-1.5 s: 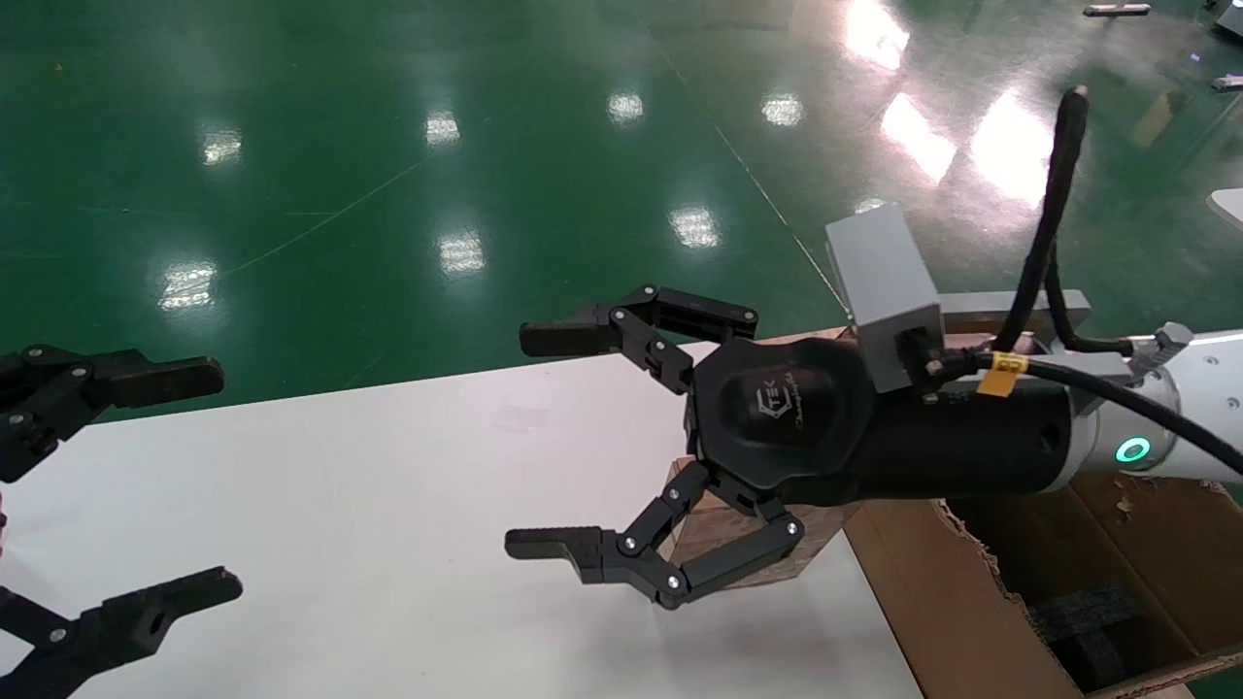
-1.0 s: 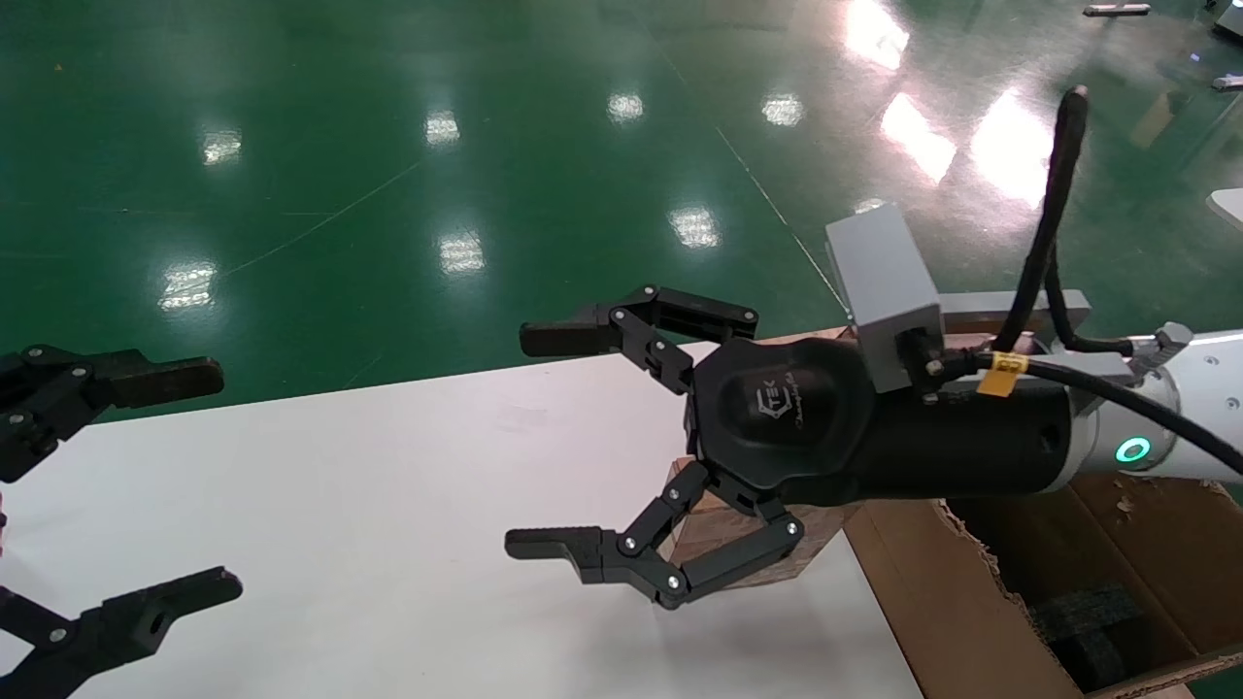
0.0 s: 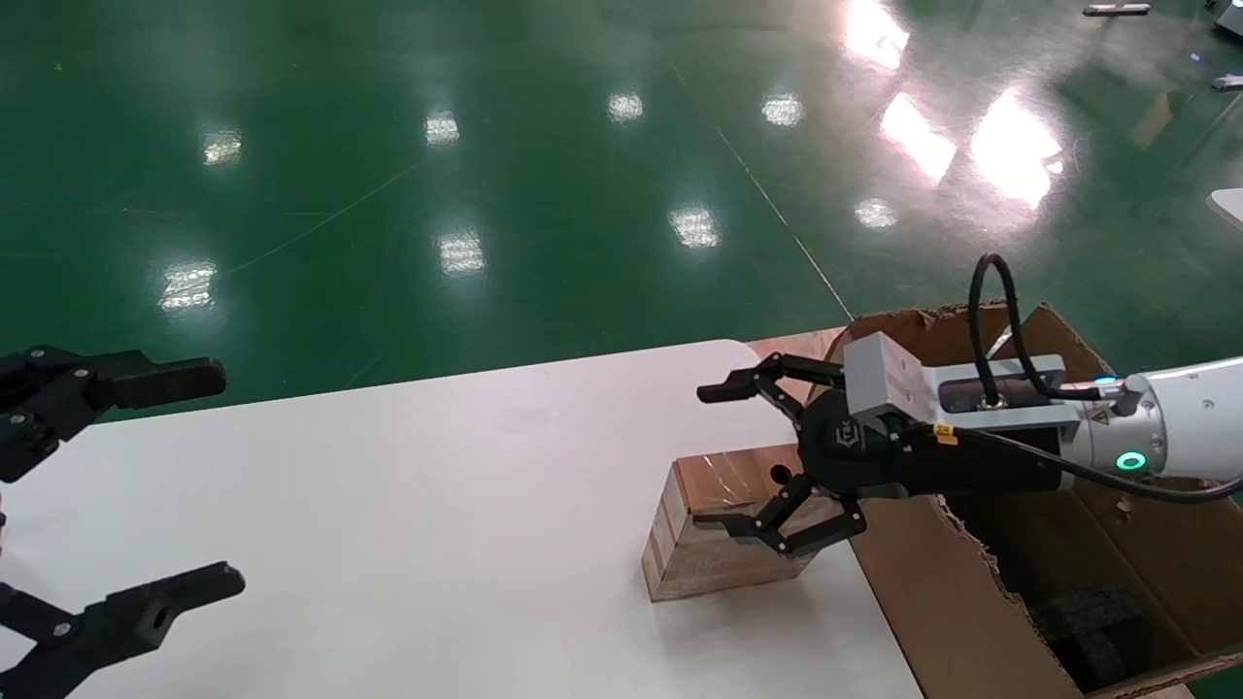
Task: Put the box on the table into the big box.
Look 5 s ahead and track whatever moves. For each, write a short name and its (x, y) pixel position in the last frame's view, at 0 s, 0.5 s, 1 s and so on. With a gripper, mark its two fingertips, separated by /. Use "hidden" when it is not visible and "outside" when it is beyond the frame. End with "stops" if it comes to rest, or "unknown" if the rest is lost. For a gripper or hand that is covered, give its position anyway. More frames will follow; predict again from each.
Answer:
small brown cardboard box: (744, 520) (744, 520) (744, 520) (744, 520) (744, 520) (744, 520) (744, 520) (744, 520) (742, 516) (750, 474) (956, 262)
robot's left gripper: (101, 574)/(93, 390) (118, 551)/(110, 401) (140, 506)/(134, 430) (145, 475)/(144, 455) (145, 469)/(145, 460) (145, 469)/(144, 460) (145, 479)/(142, 450) (135, 518)/(128, 421) (112, 558)/(103, 397) (99, 574)/(92, 389) (99, 575)/(91, 389)
robot's right gripper: (689, 517)/(690, 415) (709, 541)/(706, 441) (710, 532)/(707, 435) (732, 521)/(728, 431) (739, 532)/(733, 442) (746, 532)/(740, 444) (745, 532)/(739, 444) (743, 530)/(738, 446) (735, 518)/(731, 457) (761, 442)/(761, 405) (941, 195)/(958, 163)

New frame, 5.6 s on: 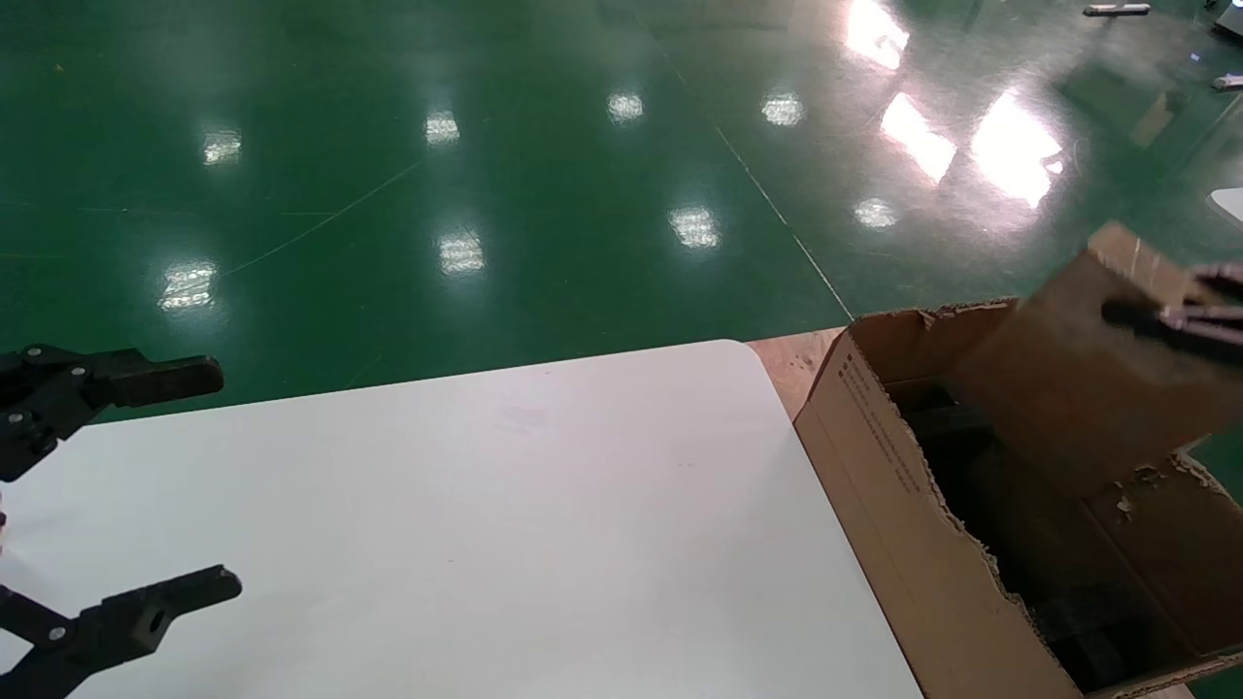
small brown cardboard box: (1097, 361) (1106, 444) (1123, 455) (1112, 474) (1097, 486) (1086, 496) (1084, 502) (1060, 503) (1045, 501) (1045, 501) (1029, 528)
robot's right gripper: (1092, 300)/(1114, 282) (1115, 368)/(1138, 356) (1129, 387)/(1155, 379) (1108, 413)/(1134, 406) (1083, 440)/(1107, 434) (1072, 462)/(1096, 457) (1065, 469)/(1089, 463) (1067, 473)/(1099, 465) (1054, 465)/(1106, 451) (1001, 381)/(1056, 353) (917, 304)/(964, 258)

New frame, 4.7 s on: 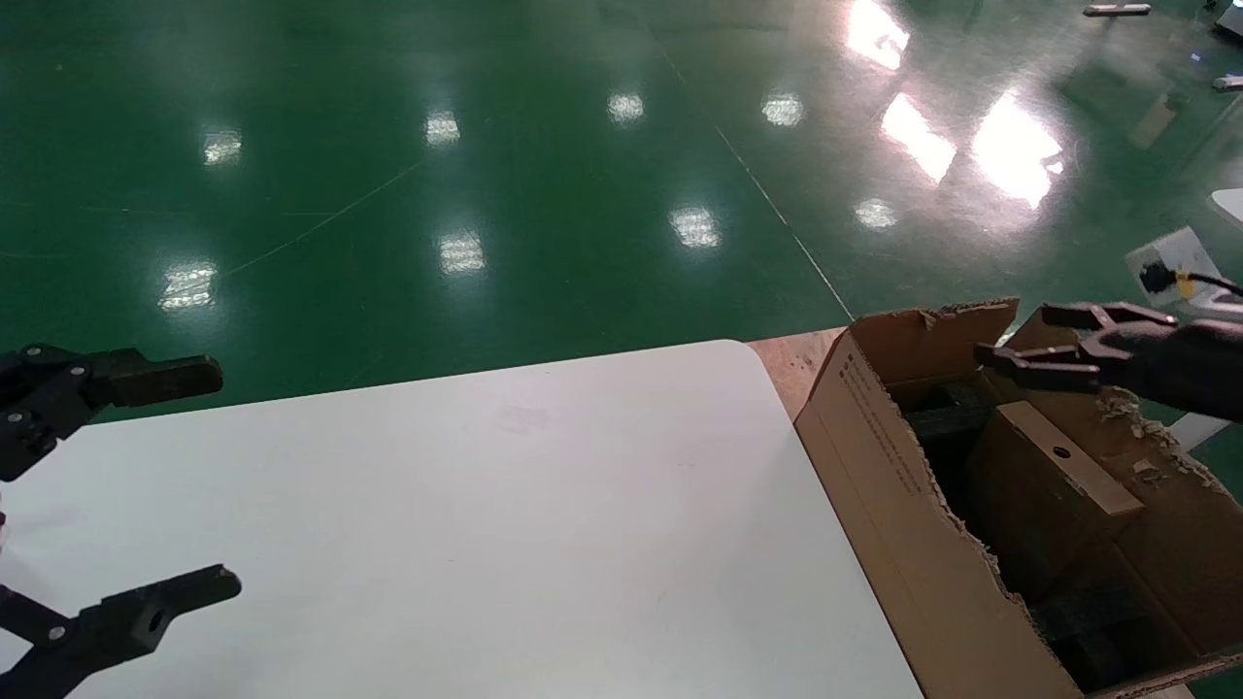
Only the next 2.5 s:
small brown cardboard box: (1045, 501) (1018, 546) stops
robot's right gripper: (975, 349)/(1028, 315) (860, 289)/(902, 231) (776, 303)/(809, 224) (784, 300)/(818, 225) (719, 323)/(748, 239) (646, 366)/(669, 265)

